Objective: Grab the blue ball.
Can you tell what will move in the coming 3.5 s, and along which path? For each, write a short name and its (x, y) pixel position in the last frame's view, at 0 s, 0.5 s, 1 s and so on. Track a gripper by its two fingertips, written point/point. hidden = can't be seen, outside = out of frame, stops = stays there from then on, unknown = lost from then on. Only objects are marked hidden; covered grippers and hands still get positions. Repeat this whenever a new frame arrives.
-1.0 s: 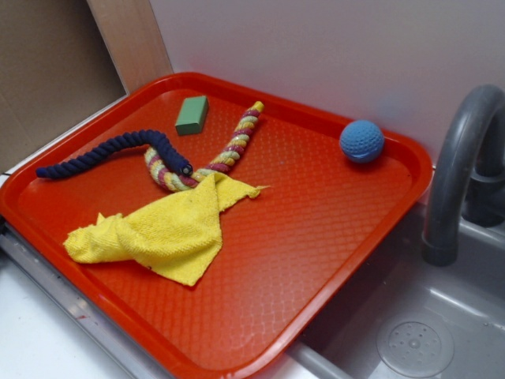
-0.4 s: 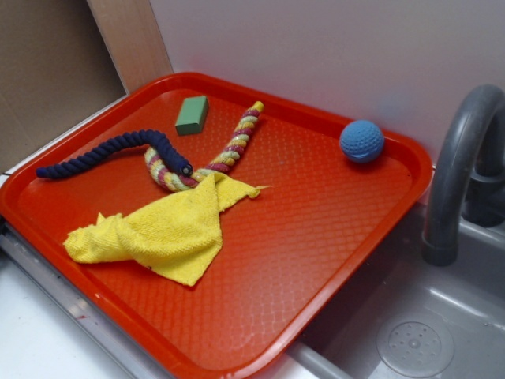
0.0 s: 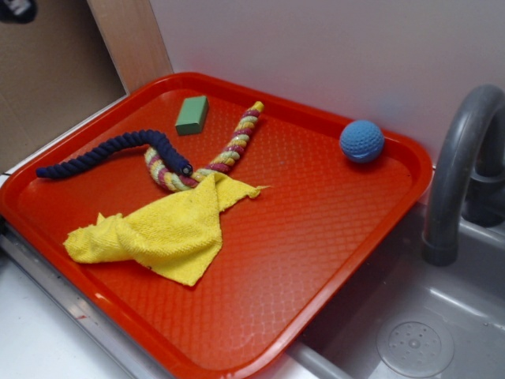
blue crocheted ball: (361, 141) (361, 141) (361, 141) (361, 141) (362, 141) (363, 141) (281, 95) (178, 38)
robot's right gripper: outside/(26, 18) (133, 24)/(172, 18) (269, 80)/(315, 83) (331, 130)/(377, 146) (350, 150)/(393, 168) (363, 147)/(390, 158) (317, 120)/(336, 127) (180, 41)/(194, 43)

